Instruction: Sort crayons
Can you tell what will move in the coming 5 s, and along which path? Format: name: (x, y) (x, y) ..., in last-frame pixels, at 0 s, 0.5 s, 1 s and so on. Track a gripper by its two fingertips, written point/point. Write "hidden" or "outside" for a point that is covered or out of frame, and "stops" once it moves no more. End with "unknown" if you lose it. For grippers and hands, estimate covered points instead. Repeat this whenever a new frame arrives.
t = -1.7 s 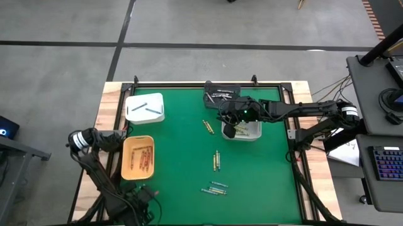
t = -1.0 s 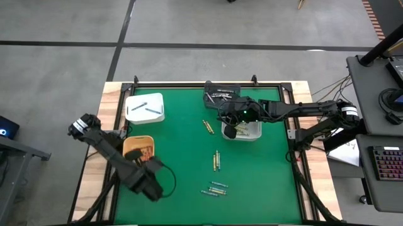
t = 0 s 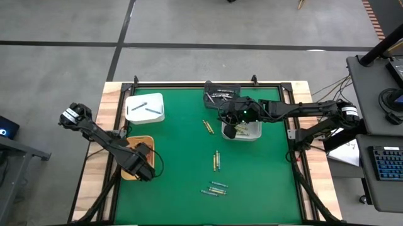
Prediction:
robot's left gripper: (130, 156)/(131, 159) (158, 144)/(159, 146) (157, 131)/(157, 131) (158, 123)/(158, 124) (157, 119)/(157, 119) stops
robot's right gripper: (217, 119)/(218, 116) (214, 119)/(215, 117) (200, 119)/(201, 117) (201, 123)/(200, 120) (201, 125)/(202, 120) (203, 123)/(204, 118) (203, 127)/(204, 123) (201, 133)/(201, 132) (198, 137)/(198, 137) (216, 134)/(216, 134) (236, 132)/(236, 132)

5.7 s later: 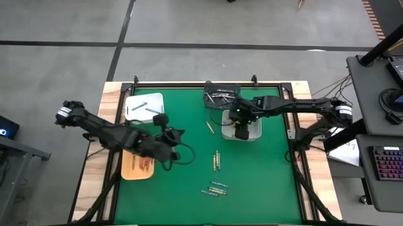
yellow crayon: (210, 127) (210, 127) (210, 127) (210, 127) (210, 127) (210, 128) (206, 126) (202, 122) (199, 119) (200, 114) (204, 116)
robot's left gripper: (184, 130)/(184, 130) (200, 140)/(200, 140) (207, 135)/(207, 135) (212, 128)/(212, 128) (211, 124)/(210, 129) (210, 126)/(209, 129) (207, 130)/(207, 130) (204, 122)/(204, 122) (199, 119)/(199, 119) (201, 114)/(201, 114) (204, 116)/(204, 116)
robot's right gripper: (234, 126)/(234, 121) (227, 118)/(227, 113) (226, 119)/(226, 114) (226, 119)/(226, 114) (226, 119)/(226, 114) (226, 120)/(226, 114) (225, 120)/(226, 115) (220, 119)/(220, 113) (219, 115)/(219, 109) stops

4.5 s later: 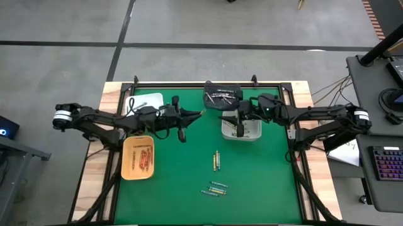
yellow crayon: (200, 114) (204, 116) (209, 115) (212, 114) hidden hidden (237, 124) stops
robot's left gripper: (201, 114)/(201, 114) (204, 116)/(204, 116) (212, 116)/(212, 116) (211, 115)/(212, 116) (203, 117)/(204, 125) (195, 126)/(195, 133) (201, 137)/(201, 144) (204, 143)/(205, 149) (199, 163)/(200, 166) (195, 167)/(197, 171) (195, 166)/(195, 172)
robot's right gripper: (218, 117)/(218, 111) (217, 114)/(216, 108) (210, 114)/(210, 108) (211, 113)/(211, 112) (216, 118)/(216, 118) (238, 125)/(238, 123) (237, 126)/(239, 122) (239, 129)/(241, 125) (232, 133)/(233, 129) (223, 156)/(223, 153) (243, 166)/(243, 164)

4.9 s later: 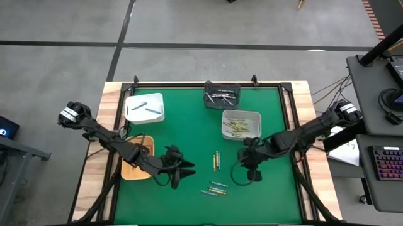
blue crayon: (219, 184) (219, 184) (219, 184) (219, 184) (219, 184) (219, 184) (219, 183) (220, 178) (226, 164) (222, 151) (216, 147)
robot's left gripper: (195, 166)/(196, 172) (201, 166)/(201, 173) (206, 169)/(207, 177) (199, 166)/(199, 174) (194, 166)/(194, 174) (191, 163)/(191, 171) (191, 163)/(191, 172) (199, 167)/(199, 176) (203, 167)/(203, 176) (204, 143)/(204, 152) (213, 143)/(214, 152)
robot's right gripper: (240, 167)/(240, 165) (235, 177)/(235, 175) (233, 184)/(233, 182) (230, 190)/(230, 187) (222, 186)/(222, 181) (220, 186)/(220, 181) (222, 183)/(222, 179) (221, 179)/(221, 179) (225, 166)/(225, 166) (222, 148)/(222, 148) (214, 149)/(214, 149)

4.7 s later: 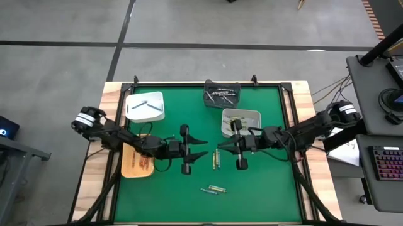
blue crayon: (218, 147) (215, 148) (212, 148) (201, 131) (193, 117) hidden hidden (153, 108) (153, 108) (156, 114) (157, 114)
robot's left gripper: (208, 143)/(208, 151) (213, 143)/(214, 151) (214, 145)/(214, 145) (211, 139)/(211, 139) (188, 110)/(188, 110) (155, 96)/(155, 96) (149, 97)/(152, 98) (171, 107)/(173, 109) (187, 133)/(189, 136) (189, 143)/(191, 147) (189, 143)/(191, 147)
robot's right gripper: (218, 146)/(218, 146) (213, 149)/(213, 149) (209, 149)/(209, 149) (210, 146)/(210, 141) (208, 131)/(210, 124) (208, 130)/(210, 123) (209, 131)/(210, 125) (214, 147)/(215, 142) (221, 155)/(219, 150) (215, 160)/(212, 156) (215, 160)/(211, 157)

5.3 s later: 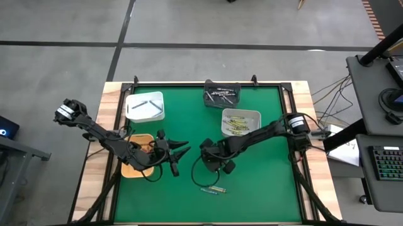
yellow crayon: hidden (209, 162) (207, 157) hidden (237, 126) stops
robot's right gripper: (213, 161)/(210, 158) (210, 163)/(209, 161) (209, 158)/(209, 158) (226, 129)/(226, 129) (243, 121)/(243, 121) (243, 121)/(243, 120) (240, 119)/(241, 116) (236, 129)/(237, 126) (235, 153)/(236, 151) (238, 160)/(239, 158) (232, 162)/(236, 158)

